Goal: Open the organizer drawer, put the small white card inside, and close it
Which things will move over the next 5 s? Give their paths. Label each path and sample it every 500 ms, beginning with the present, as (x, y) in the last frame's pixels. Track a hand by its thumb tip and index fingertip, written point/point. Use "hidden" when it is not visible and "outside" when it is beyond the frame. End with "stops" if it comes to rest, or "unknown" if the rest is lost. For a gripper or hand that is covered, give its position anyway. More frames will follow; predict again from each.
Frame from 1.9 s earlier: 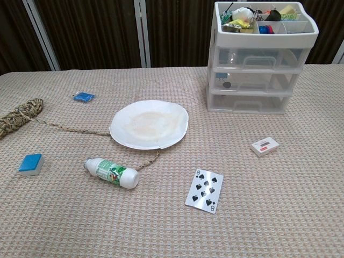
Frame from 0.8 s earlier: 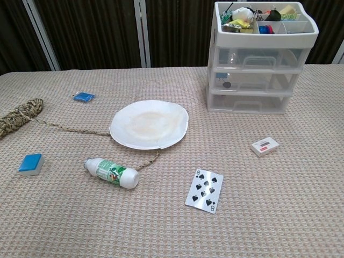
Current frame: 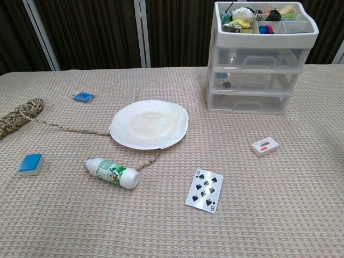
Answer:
black and silver robot hand: outside (296, 82)/(299, 78) (263, 91)/(266, 88) (250, 82)/(253, 81) (245, 67)/(254, 71) (240, 59)/(249, 65) (241, 58)/(247, 64) (239, 57)/(244, 62) (235, 60)/(240, 65) (235, 63)/(239, 68) (239, 70)/(243, 74)

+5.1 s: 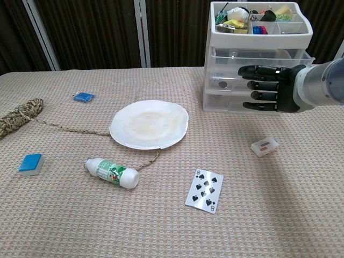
clear plastic drawer: (258, 63) (258, 63) (258, 63) (258, 63) (258, 63) (260, 66) (263, 71) (266, 75) stops
black and silver robot hand: (240, 71)/(243, 76) (240, 76)/(242, 77) (273, 73)/(276, 55) (300, 78)/(300, 48) (293, 84)/(293, 58) (293, 83)/(293, 67) (297, 89)/(297, 77) (304, 92)/(302, 60) (324, 98)/(314, 46) (329, 149)/(306, 97) (303, 164)/(286, 123)

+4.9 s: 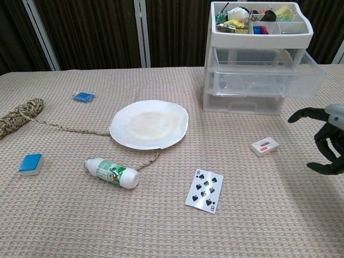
small white card box with red label: (264, 146) (264, 146) (264, 146) (264, 148) (263, 151) (274, 143) (293, 106) (293, 54) (280, 62) (271, 76) (271, 76)
black and silver robot hand: (308, 164)/(289, 121) (285, 162)/(273, 131) (272, 161)/(263, 136) (268, 160)/(261, 139) (262, 160)/(260, 143) (273, 154)/(270, 136) (292, 118)/(287, 98) (290, 64)/(289, 46) (284, 55)/(282, 25) (288, 63)/(279, 25) (313, 104)/(282, 61)

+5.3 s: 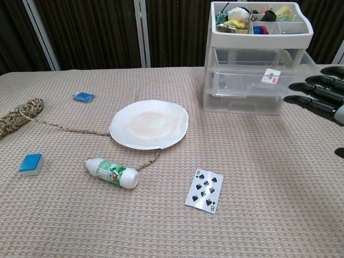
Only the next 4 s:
small white card box with red label: (271, 76) (271, 76) (270, 72) (267, 66) (263, 60) (260, 58) stops
clear plastic drawer: (266, 76) (266, 75) (265, 72) (261, 66) (257, 61) (254, 58) stops
black and silver robot hand: (336, 152)/(285, 99) (308, 153)/(262, 107) (295, 142)/(253, 99) (285, 130)/(246, 88) (280, 121)/(245, 80) (275, 118)/(242, 77) (271, 117)/(241, 75) (289, 121)/(261, 63) outside

